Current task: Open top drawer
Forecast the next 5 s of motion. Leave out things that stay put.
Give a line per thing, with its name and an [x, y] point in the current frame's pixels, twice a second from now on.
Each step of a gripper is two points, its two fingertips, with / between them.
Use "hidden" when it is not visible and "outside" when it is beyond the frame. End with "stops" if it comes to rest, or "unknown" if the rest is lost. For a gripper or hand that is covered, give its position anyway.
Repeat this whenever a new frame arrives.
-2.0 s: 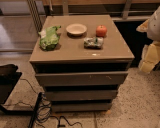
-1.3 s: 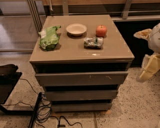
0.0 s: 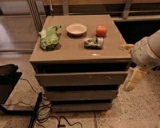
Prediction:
robot gripper: [120, 48]/[126, 90] [111, 55]/[117, 94] [105, 62]/[111, 97] [105, 65]/[108, 99] [104, 66]/[106, 99] [105, 66]/[106, 97] [105, 65]/[105, 95] [104, 65]/[105, 94] [104, 66]/[104, 95] [103, 67]/[104, 96] [101, 67]/[102, 96]

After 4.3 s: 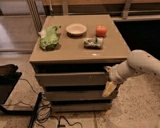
grey top drawer: [81, 66] [81, 66] [81, 66] [81, 67] [81, 67] [81, 71] [81, 74] [81, 75] [82, 77] stops
robot gripper: [104, 67]/[104, 96] [102, 67]/[102, 96] [100, 68]/[101, 96] [99, 69]/[99, 94] [98, 71]/[97, 88] [98, 75]/[97, 88] [98, 80]/[98, 88] [98, 81]/[98, 89] [99, 82]/[98, 91] [99, 80]/[99, 92] [100, 74]/[100, 98]

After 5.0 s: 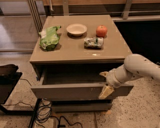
grey top drawer: [82, 77] [82, 79] [82, 81] [82, 83] [82, 84] [82, 84] [82, 84] [82, 85] [82, 90] [82, 93] [82, 94]
robot gripper: [100, 74]/[100, 98] [104, 83]/[102, 100] [105, 87]/[104, 101] [105, 90]/[104, 100] [105, 93]/[104, 100] [105, 91]/[105, 105] [106, 87]/[107, 118] [106, 90]/[106, 115] [107, 98]/[107, 112] [108, 104]/[108, 113] [108, 105]/[108, 114]

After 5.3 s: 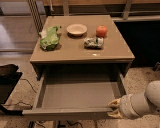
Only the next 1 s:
robot gripper: [108, 105]/[108, 114] [108, 103]/[109, 117] [109, 94]/[114, 127]

